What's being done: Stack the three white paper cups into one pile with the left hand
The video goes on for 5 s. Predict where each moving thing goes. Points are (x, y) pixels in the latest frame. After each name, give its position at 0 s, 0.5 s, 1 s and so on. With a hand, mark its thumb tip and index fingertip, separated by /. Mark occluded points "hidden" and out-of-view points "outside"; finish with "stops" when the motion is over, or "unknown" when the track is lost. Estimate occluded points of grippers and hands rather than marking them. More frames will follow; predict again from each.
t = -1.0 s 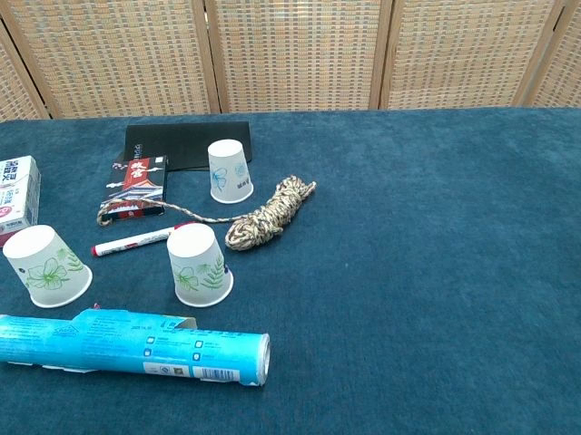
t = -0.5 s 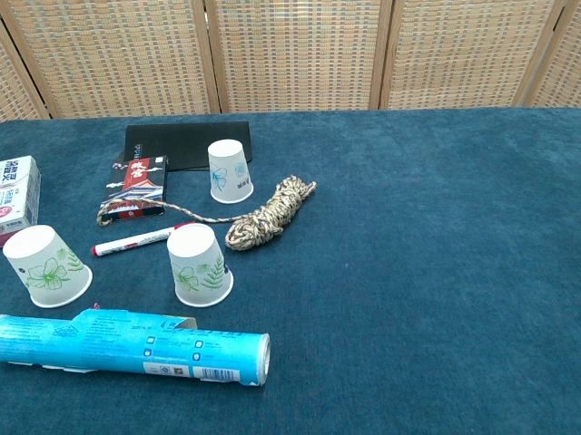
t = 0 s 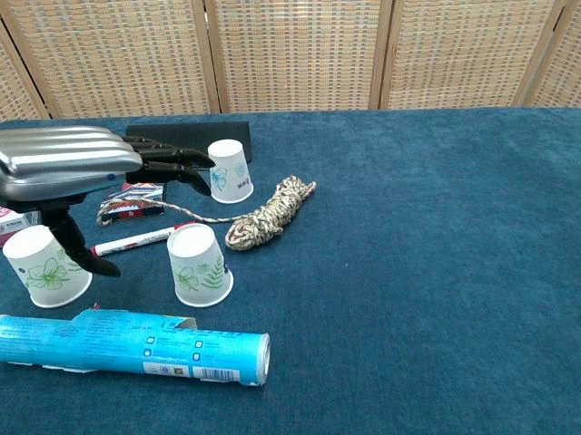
white paper cup with green leaf print: (200, 265) (200, 265) (188, 243) (64, 164) (9, 201) (7, 208) (34, 238) (45, 261) stops
left robot hand: (118, 273)/(209, 193) (162, 275)/(215, 230) (163, 247)/(198, 209) (33, 169)/(70, 122) (0, 204)/(9, 163) (0, 210)/(10, 169) (0, 227)/(59, 151) (27, 185)/(102, 95) (139, 165)/(187, 89) (204, 167)/(233, 113) (225, 173)/(244, 140)

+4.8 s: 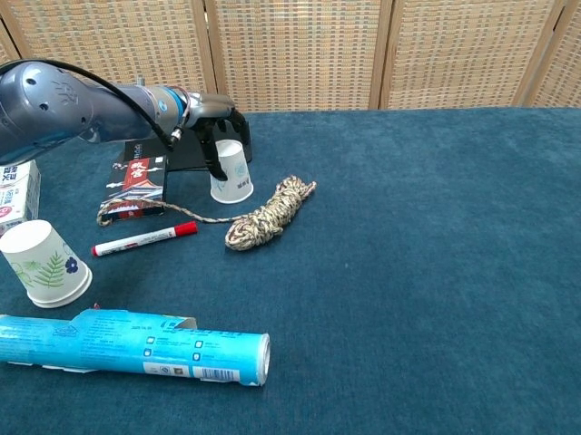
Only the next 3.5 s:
white paper cup with blue flower print: (231, 172) (228, 159) (166, 127) (46, 163) (8, 194) (19, 220) (33, 244) (41, 256)
left robot hand: (224, 179)/(246, 143) (226, 164)/(241, 134) (159, 131)/(179, 102) (36, 163)/(59, 139) (0, 194)/(19, 170) (0, 214)/(38, 175) (0, 199)/(30, 132) (0, 177)/(8, 90)

